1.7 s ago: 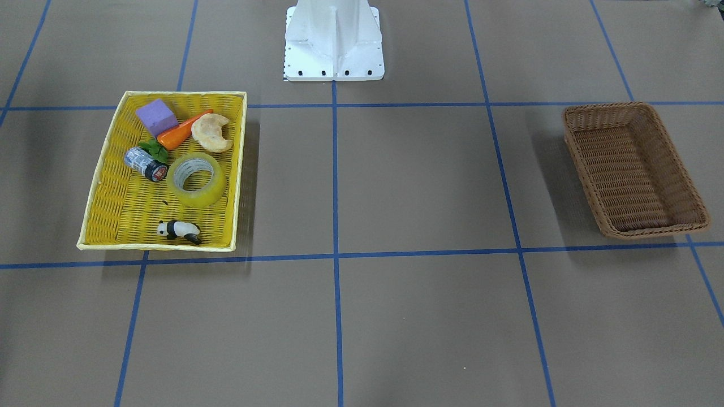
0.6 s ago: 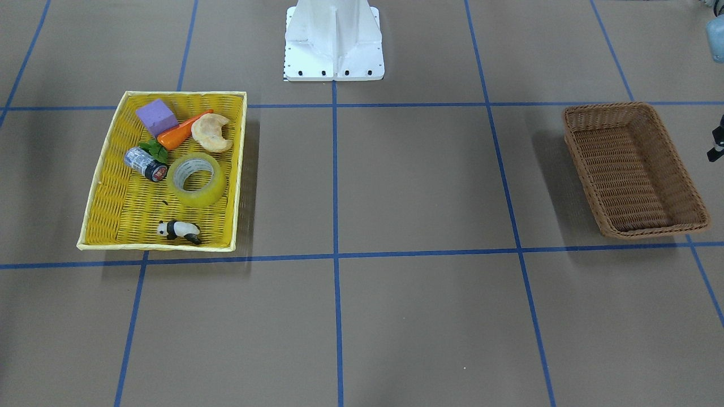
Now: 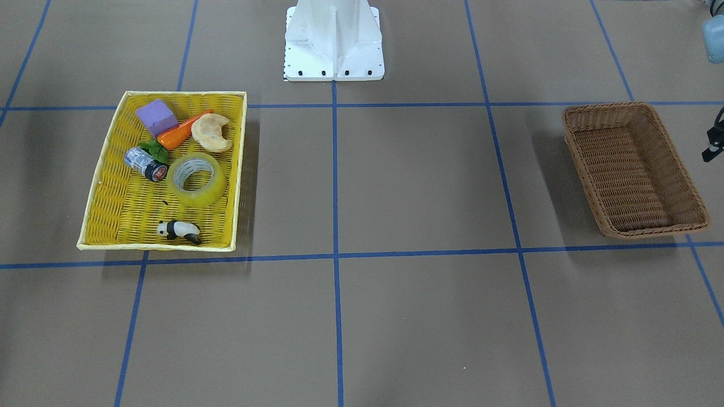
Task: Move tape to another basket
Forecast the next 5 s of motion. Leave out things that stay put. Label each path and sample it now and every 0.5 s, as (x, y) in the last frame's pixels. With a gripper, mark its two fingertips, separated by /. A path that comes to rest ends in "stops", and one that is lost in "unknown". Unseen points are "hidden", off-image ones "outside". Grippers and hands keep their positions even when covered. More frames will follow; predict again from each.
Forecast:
yellow tape roll: (197, 180) (197, 180) (197, 180) (197, 180) (197, 180) (197, 180) (197, 179) (198, 179) (205, 167) (219, 144) (232, 121)
robot's left gripper: outside/(707, 157) outside/(706, 152) outside/(706, 153) outside/(707, 154) outside/(707, 155) outside/(707, 155) outside/(707, 155) outside/(706, 156) outside/(705, 156) (719, 171)/(677, 167) (646, 179)/(610, 176)
robot's right gripper: outside outside (47, 176)/outside (156, 176)/(115, 199) (186, 182)/(155, 200) (198, 181)/(165, 201) (192, 184)/(175, 195) (180, 186)/(171, 191) (163, 178)/(154, 182) (186, 160)/(178, 163) (211, 126)/(203, 130)

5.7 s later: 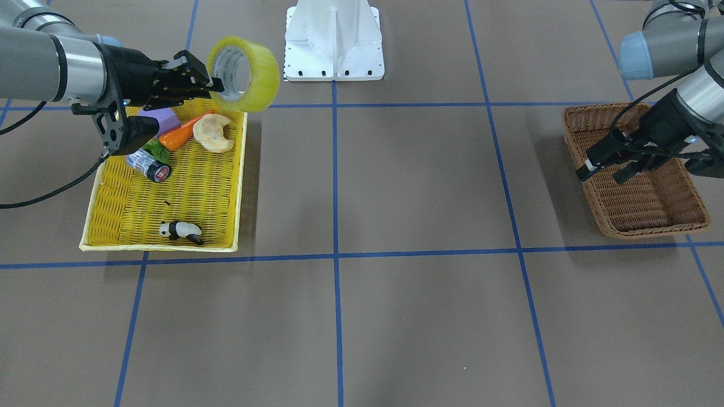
yellow tape roll: (243, 75) (286, 93) (328, 110) (354, 100) (363, 85) (371, 70) (371, 65) (370, 61) (372, 57) stops
robot's left gripper: (616, 180)/(582, 177) (609, 182)/(575, 178) (596, 179)/(563, 177) (512, 150)/(488, 143) (462, 115)/(452, 100) (413, 82)/(414, 61) (395, 59)/(399, 37) (385, 54)/(394, 31) (383, 59)/(393, 38) (376, 53)/(383, 37) (373, 49)/(375, 44)
robot's right gripper: (223, 87)/(216, 93) (266, 128)/(258, 133) (308, 118)/(301, 124) (337, 108)/(331, 113) (345, 103)/(342, 108) (357, 80)/(355, 85) (354, 76)/(353, 80) (357, 71)/(356, 75) stops

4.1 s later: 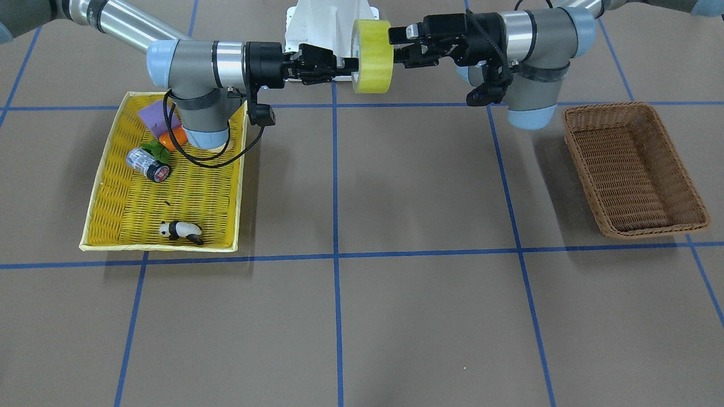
yellow tape roll: (372, 57) (373, 56) (374, 56) (419, 84) (506, 141) (584, 183) (641, 189) (675, 191) (669, 183) (663, 177) (657, 180)
robot's left gripper: (382, 57)/(390, 38) (375, 52)/(380, 39) (374, 49)/(376, 44) (393, 64)/(395, 60) (484, 129)/(486, 124) (589, 189)/(587, 185) (649, 197)/(641, 195) (663, 186)/(654, 185) (661, 180)/(652, 180) (647, 173)/(639, 174) (641, 178)/(633, 178)
robot's right gripper: (360, 66)/(359, 70) (361, 66)/(359, 70) (357, 65)/(355, 75) (335, 70)/(334, 86) (290, 119)/(285, 144) (194, 178)/(175, 204) (84, 209)/(52, 231) outside outside outside outside

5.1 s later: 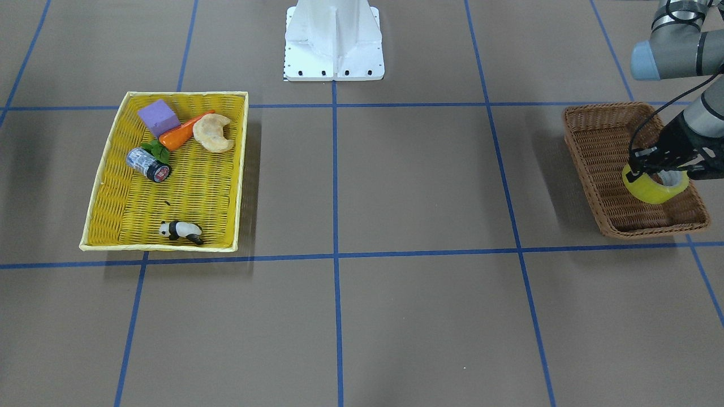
yellow tape roll: (655, 181) (645, 182) (634, 182) (624, 183) stops
robot's left gripper: (637, 178)/(629, 179) (623, 181)/(615, 181) (616, 180)/(608, 180) (614, 179)/(604, 179) (620, 177)/(602, 176) (640, 174)/(622, 172) (703, 176)/(672, 172) outside/(711, 169) outside outside outside

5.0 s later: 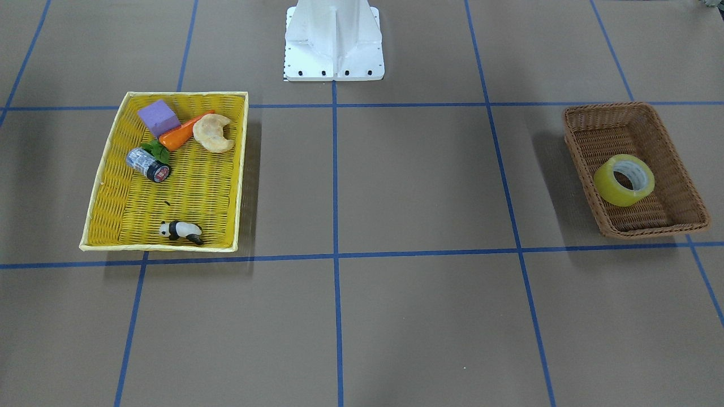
robot's left gripper: outside outside outside outside outside outside outside/(722, 131) outside/(720, 131) outside/(720, 132) outside outside

